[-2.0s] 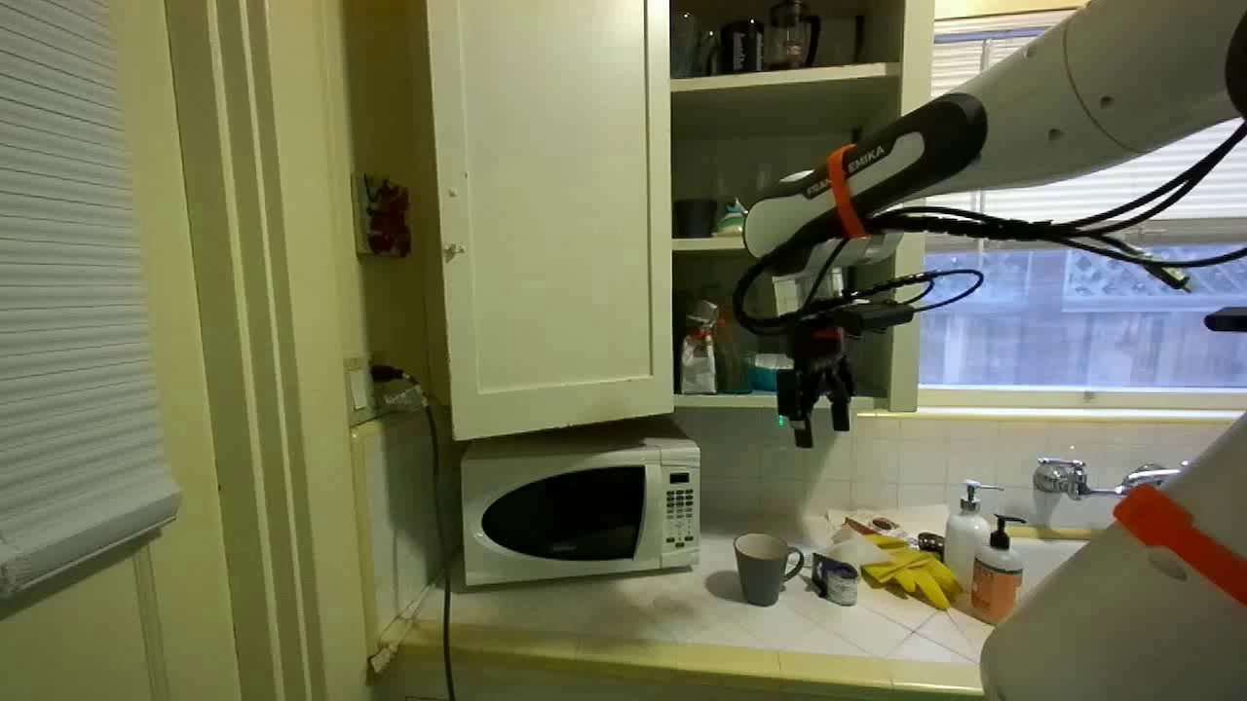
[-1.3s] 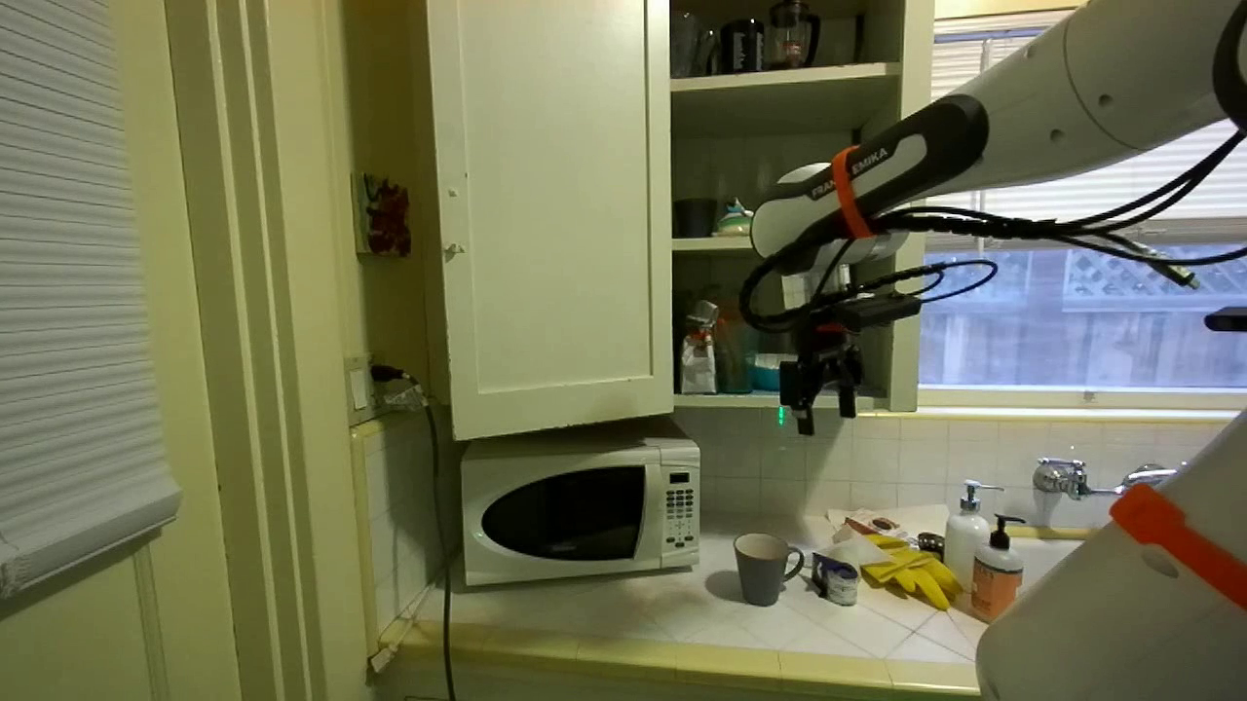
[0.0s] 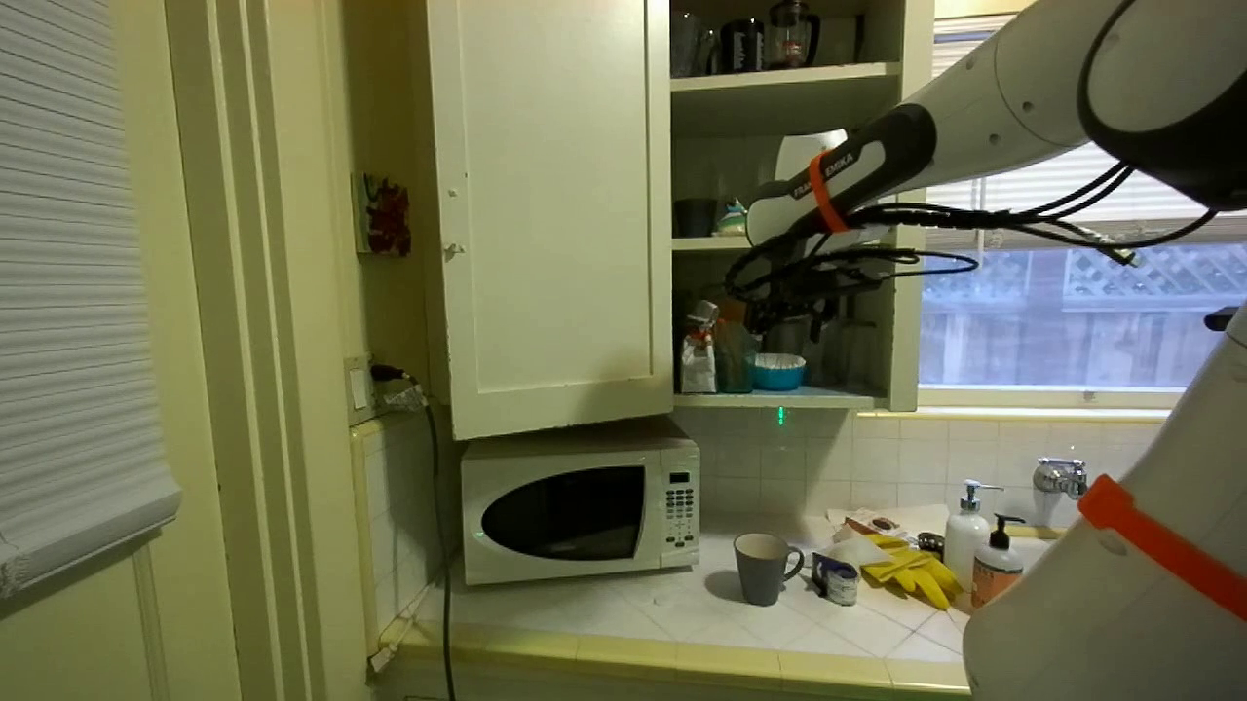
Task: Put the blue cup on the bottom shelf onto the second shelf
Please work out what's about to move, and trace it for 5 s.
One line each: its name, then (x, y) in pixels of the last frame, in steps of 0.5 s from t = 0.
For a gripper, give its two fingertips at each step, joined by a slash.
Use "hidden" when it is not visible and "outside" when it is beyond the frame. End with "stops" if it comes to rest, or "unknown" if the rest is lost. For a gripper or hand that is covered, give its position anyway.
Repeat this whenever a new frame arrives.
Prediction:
translucent blue cup: (735, 356) (735, 356) (735, 356) (735, 356) (735, 356) (729, 356) (726, 353) (729, 346) (735, 328) (743, 300) (752, 271)
gripper: (813, 342)/(765, 351) (814, 327)/(765, 327) (803, 319)/(756, 312) (797, 322)/(751, 312) (784, 331)/(744, 322) (765, 334)/(752, 331) (760, 334)/(757, 333) (760, 323)/(756, 322) (769, 311)/(765, 311) (778, 282)/(775, 282) (780, 242)/(777, 242)

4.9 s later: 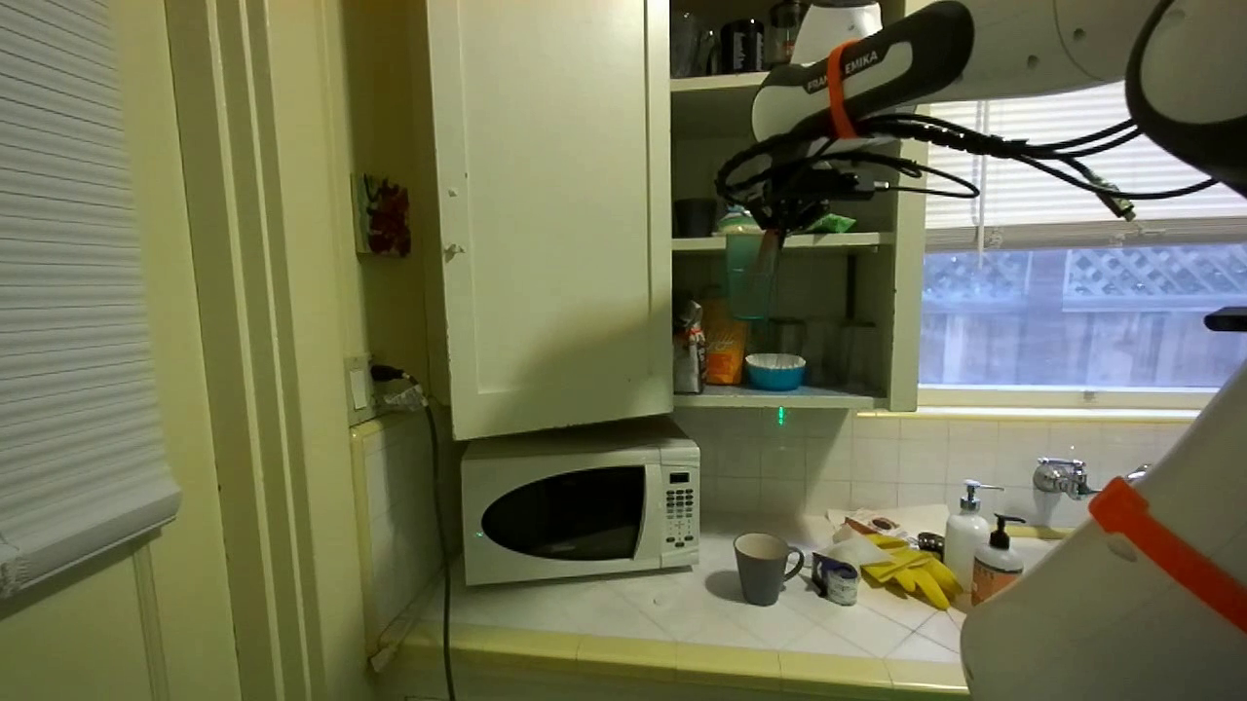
translucent blue cup: (750, 276) (760, 236) (766, 214) (757, 204) (748, 195) (741, 195) stops
gripper: (779, 247)/(775, 247) (791, 207)/(787, 207) (795, 187)/(791, 187) (781, 169)/(777, 169) (775, 159)/(771, 159) (770, 164)/(766, 164) (770, 169)/(767, 169) (772, 170)/(769, 170) (763, 172)/(760, 172) stops

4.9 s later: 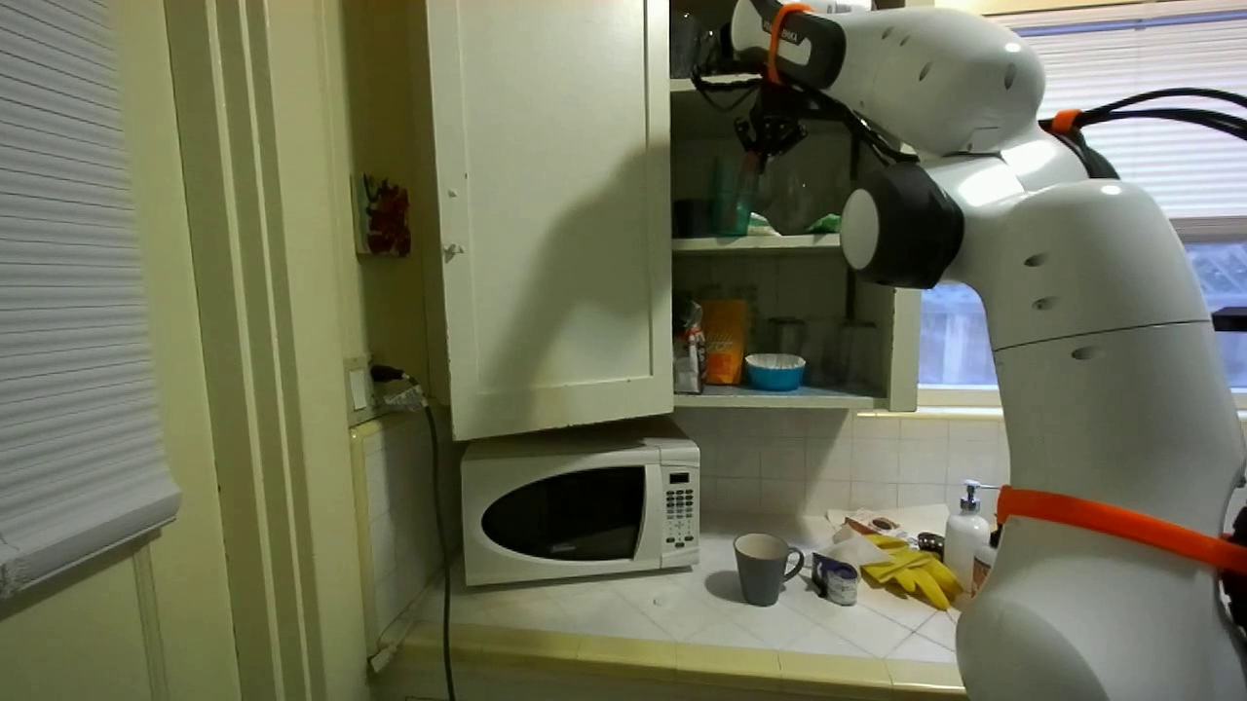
translucent blue cup: (733, 197) (732, 196) (731, 195) (737, 178) (730, 183) (719, 194) (717, 197) (715, 197) (709, 197) stops
gripper: (762, 172)/(758, 172) (761, 171)/(758, 171) (761, 168)/(758, 168) (768, 146)/(765, 146) (759, 163)/(756, 163) (742, 171)/(739, 171) (743, 171)/(740, 171) (737, 171)/(734, 171) (733, 174)/(730, 174) (732, 177)/(724, 176) (737, 186)/(706, 182)

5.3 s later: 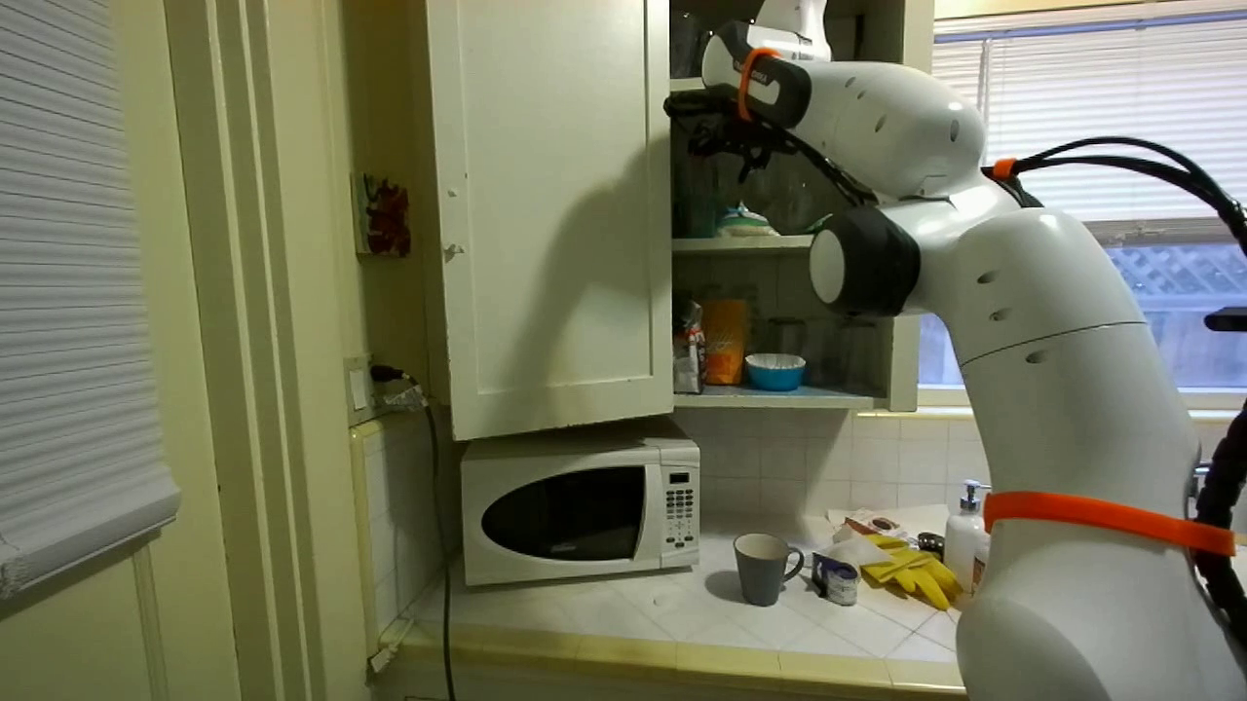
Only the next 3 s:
gripper: (742, 181)/(700, 174) (737, 173)/(696, 164) (734, 148)/(692, 138) (744, 125)/(700, 117) (763, 112)/(715, 103) (783, 115)/(733, 105) (783, 132)/(733, 118)

